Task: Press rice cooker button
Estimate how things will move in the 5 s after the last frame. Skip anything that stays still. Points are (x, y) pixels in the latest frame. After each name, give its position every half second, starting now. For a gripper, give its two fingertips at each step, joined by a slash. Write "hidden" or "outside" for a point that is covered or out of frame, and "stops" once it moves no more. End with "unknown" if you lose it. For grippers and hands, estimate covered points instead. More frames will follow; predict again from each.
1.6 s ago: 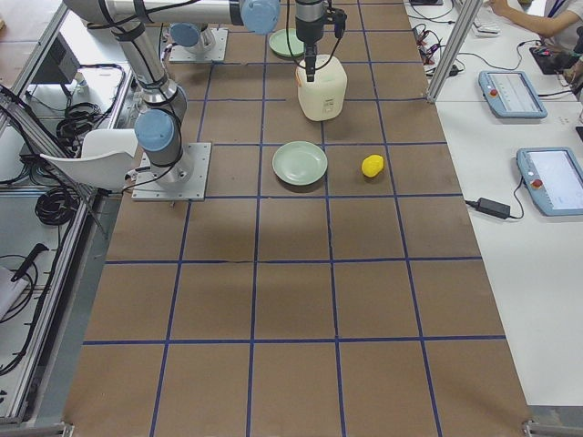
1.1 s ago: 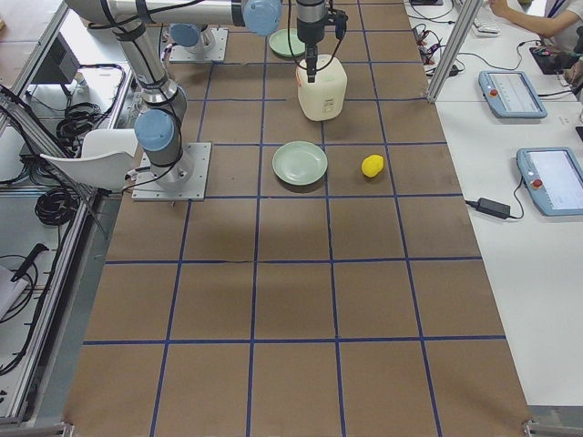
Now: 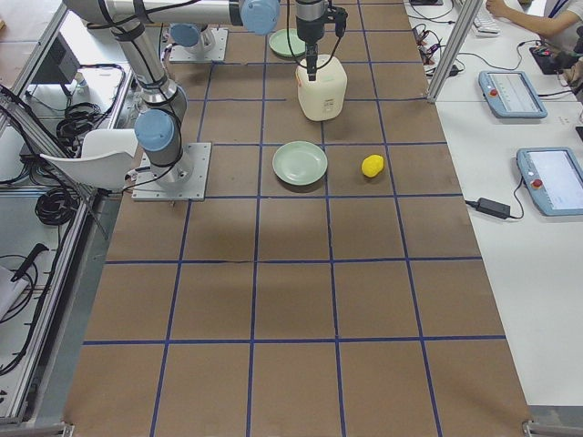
black robot gripper: (312, 80)/(312, 78) (312, 75)/(312, 74) (313, 71)/(313, 69) (317, 68)/(318, 66) (323, 72)/(324, 71) (326, 72)/(328, 70) (329, 72)/(331, 70) (331, 71)/(333, 70) (329, 74)/(331, 72) stops

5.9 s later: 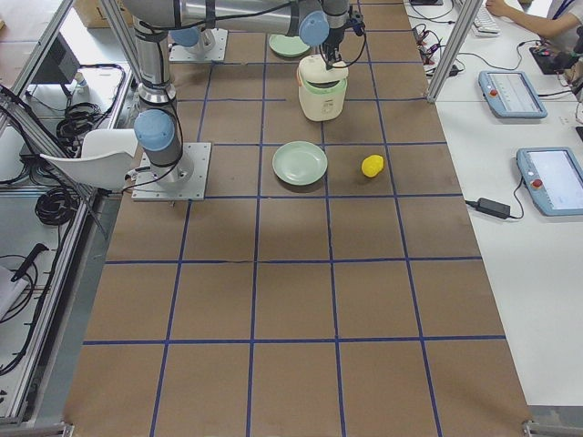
black robot gripper: (329, 68)/(331, 66) (339, 70)/(340, 69) (349, 73)/(350, 71) (347, 76)/(348, 74) (336, 81)/(336, 79) (324, 86)/(324, 84) (319, 86)/(319, 85) (315, 86)/(315, 85) stops

